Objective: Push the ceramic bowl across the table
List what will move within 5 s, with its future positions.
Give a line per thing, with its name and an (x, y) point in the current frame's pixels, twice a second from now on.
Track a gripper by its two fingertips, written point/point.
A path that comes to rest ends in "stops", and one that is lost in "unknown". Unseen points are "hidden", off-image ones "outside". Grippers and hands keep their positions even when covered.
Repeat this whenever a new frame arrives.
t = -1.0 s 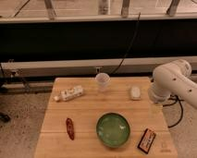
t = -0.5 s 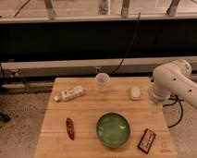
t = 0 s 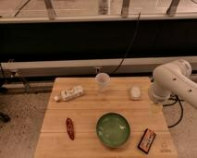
robot's right gripper: (152, 114)/(146, 92) (152, 114)/(146, 92) (146, 119)/(140, 97) (144, 122)/(138, 100) (142, 123)/(135, 101) (140, 125)/(133, 103) (139, 126)/(132, 104) (138, 128)/(131, 106) (138, 129)/(130, 107) (138, 131)/(130, 108) (138, 132)/(129, 109)

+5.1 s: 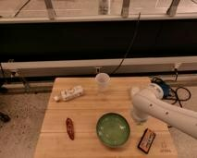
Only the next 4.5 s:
green ceramic bowl: (113, 130) (113, 130) (113, 130) (113, 130) (113, 130) (112, 129) (109, 126) (107, 123) (105, 119) (105, 117)
robot's right gripper: (137, 132)/(129, 110) (136, 130)/(130, 115) (134, 126)/(132, 123) (135, 128)/(135, 126) (134, 130)/(133, 129) (130, 132)/(130, 131) (125, 133)/(124, 131) (119, 132)/(118, 131) (118, 131)/(117, 130) (115, 130)/(115, 129)

